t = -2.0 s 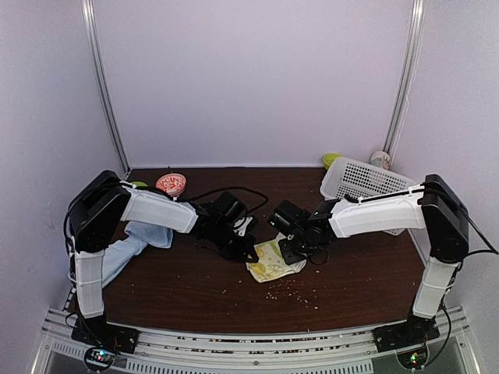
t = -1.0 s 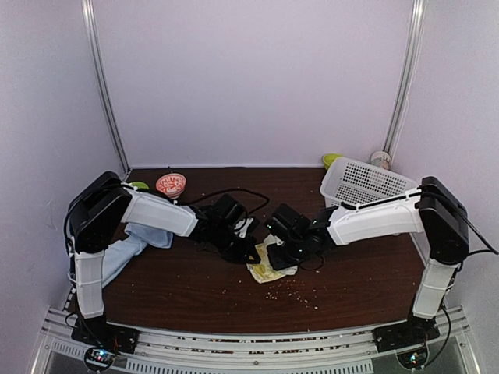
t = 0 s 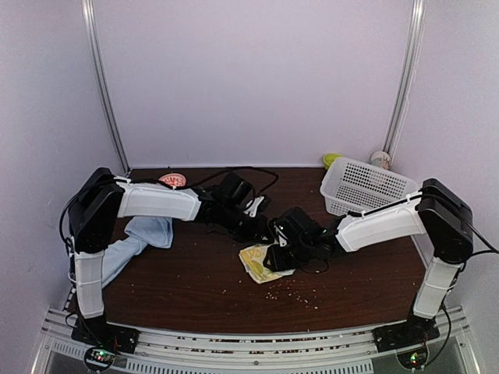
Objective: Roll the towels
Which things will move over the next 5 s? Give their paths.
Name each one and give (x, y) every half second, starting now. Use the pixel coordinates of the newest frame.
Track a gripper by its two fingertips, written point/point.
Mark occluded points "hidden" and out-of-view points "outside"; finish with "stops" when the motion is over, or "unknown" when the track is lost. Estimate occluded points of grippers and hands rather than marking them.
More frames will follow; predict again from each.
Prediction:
yellow patterned towel: (267, 261) (267, 260) (267, 259) (267, 259) (267, 259) (270, 259) (276, 258) (280, 256) (278, 257) (275, 258) (274, 259)
robot's left gripper: (273, 242)/(273, 242) (270, 250)/(271, 249) (270, 248)/(270, 248) (270, 249)/(270, 249) (269, 250)/(270, 250) (269, 250)/(270, 250) (260, 254)/(261, 253) (258, 255)/(259, 255) (261, 258)/(261, 258) stops
robot's right gripper: (264, 264)/(275, 263) (264, 265)/(276, 264) (279, 269)/(280, 269) (280, 263)/(293, 261) (283, 252)/(298, 256) (280, 258)/(285, 261) (293, 255)/(294, 255) (294, 253)/(295, 253) (289, 256)/(290, 256) (286, 258)/(287, 257) (284, 258)/(285, 257)

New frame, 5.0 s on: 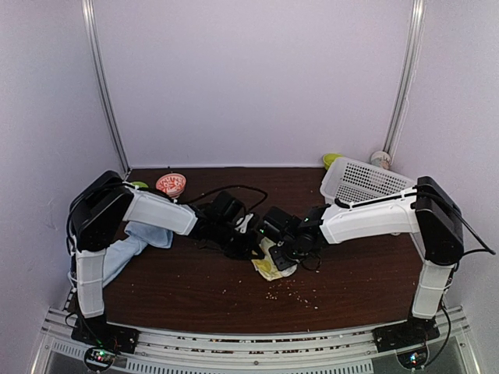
yellow patterned towel: (274, 259) (272, 259) (272, 258) (272, 258) (271, 258) (266, 257) (262, 256) (260, 256) (256, 256) (252, 256) (249, 257)
robot's left gripper: (263, 257)/(264, 257) (272, 245)/(272, 245) (270, 254)/(270, 254) (271, 254)/(271, 254) (270, 254)/(271, 254) (260, 256)/(268, 255) (251, 252)/(260, 251) (243, 259)/(245, 259) (244, 261)/(245, 261) (245, 262)/(245, 262) (238, 266)/(239, 266)
robot's right gripper: (284, 258)/(285, 257) (283, 257)/(284, 257) (277, 259)/(281, 257) (290, 248)/(300, 248) (280, 253)/(291, 253) (277, 254)/(287, 254) (274, 255)/(285, 255) (272, 255)/(283, 255) (261, 252)/(272, 251) (250, 255)/(263, 254) (244, 263)/(259, 262)

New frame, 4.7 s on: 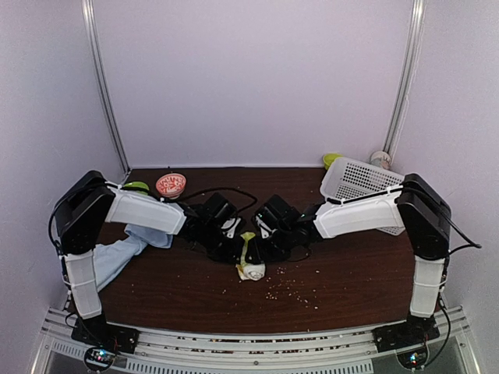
yellow patterned towel: (250, 256) (247, 258) (247, 258) (247, 259) (248, 259) (248, 259) (247, 260) (245, 261) (245, 262) (244, 262) (240, 262)
robot's left gripper: (244, 262)/(245, 262) (232, 265)/(233, 265) (246, 239)/(247, 238) (249, 248)/(249, 248) (252, 248)/(252, 248) (250, 249)/(250, 249) (248, 250)/(249, 250) (245, 251)/(245, 251) stops
robot's right gripper: (246, 261)/(261, 259) (244, 263)/(259, 262) (242, 263)/(259, 262) (240, 263)/(259, 262) (248, 260)/(269, 257) (246, 276)/(258, 272) (247, 275)/(261, 270) (248, 274)/(251, 273) (247, 270)/(264, 265) (242, 260)/(262, 263) (232, 263)/(250, 265)

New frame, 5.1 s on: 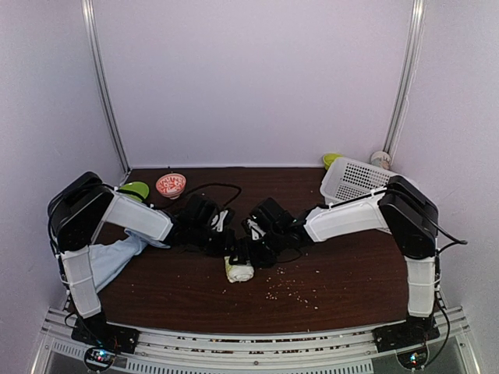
yellow patterned towel: (239, 262) (235, 261) (240, 258) (257, 256) (266, 256) (270, 256) stops
robot's left gripper: (242, 251)/(242, 251) (240, 252)/(240, 252) (230, 253)/(230, 253) (239, 236)/(240, 236) (256, 242)/(256, 242) (260, 245)/(260, 245) stops
robot's right gripper: (230, 264)/(247, 266) (235, 267)/(239, 268) (240, 265)/(245, 264) (266, 260)/(270, 258) (269, 260)/(274, 257) (268, 262)/(283, 254) (275, 258)/(285, 252) (276, 275)/(281, 271) (272, 248)/(299, 243) (263, 257)/(288, 256) (264, 262)/(274, 261)

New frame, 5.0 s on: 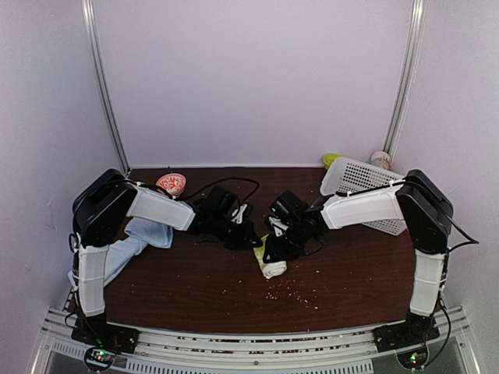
yellow patterned towel: (270, 256) (277, 246) (334, 161) (342, 181) (343, 188) (342, 191) (341, 191) hidden hidden hidden (341, 192)
robot's left gripper: (261, 245)/(261, 245) (249, 227)/(250, 227) (226, 225)/(229, 224) (226, 238)/(229, 237) (228, 244)/(232, 243) (231, 245)/(234, 244) (234, 244)/(237, 243) (234, 244)/(237, 243) (168, 230)/(191, 224) (123, 234)/(144, 224) (142, 231)/(143, 231)
robot's right gripper: (265, 262)/(273, 261) (277, 247)/(280, 247) (341, 157)/(343, 158) (346, 182)/(348, 184) (339, 190)/(341, 192) (340, 195)/(342, 197) (329, 198)/(345, 205) (331, 177)/(355, 187) (314, 158)/(342, 165) (279, 233)/(307, 228) (294, 214)/(323, 212)

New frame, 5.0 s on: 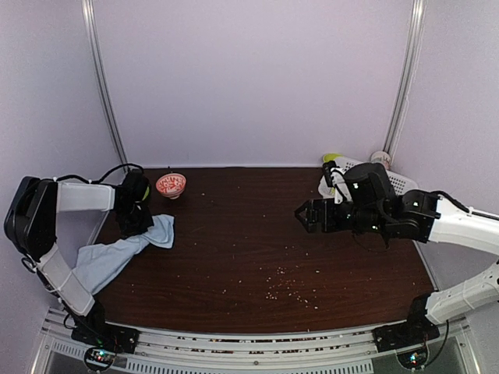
light blue towel: (121, 251) (227, 228) (250, 237) (250, 237) (251, 236) (278, 159) (261, 241) (264, 224) (270, 266) stops
robot's left gripper: (143, 230)/(144, 230) (245, 190)/(261, 188) (197, 225)/(226, 224) (149, 227)/(174, 220) (141, 231)/(165, 224) (125, 207)/(147, 198) (138, 219)/(160, 212) (138, 212)/(159, 205) (145, 228)/(166, 222) (153, 235)/(173, 229) (155, 237)/(175, 231)
robot's right gripper: (296, 213)/(325, 210) (340, 185)/(371, 187) (323, 223)/(349, 219) (322, 251)/(340, 247) (326, 241)/(326, 241) (346, 98)/(346, 98) (315, 191)/(315, 191) (283, 201)/(283, 201) (304, 243)/(321, 233) (304, 267)/(316, 268) (302, 278)/(311, 280)

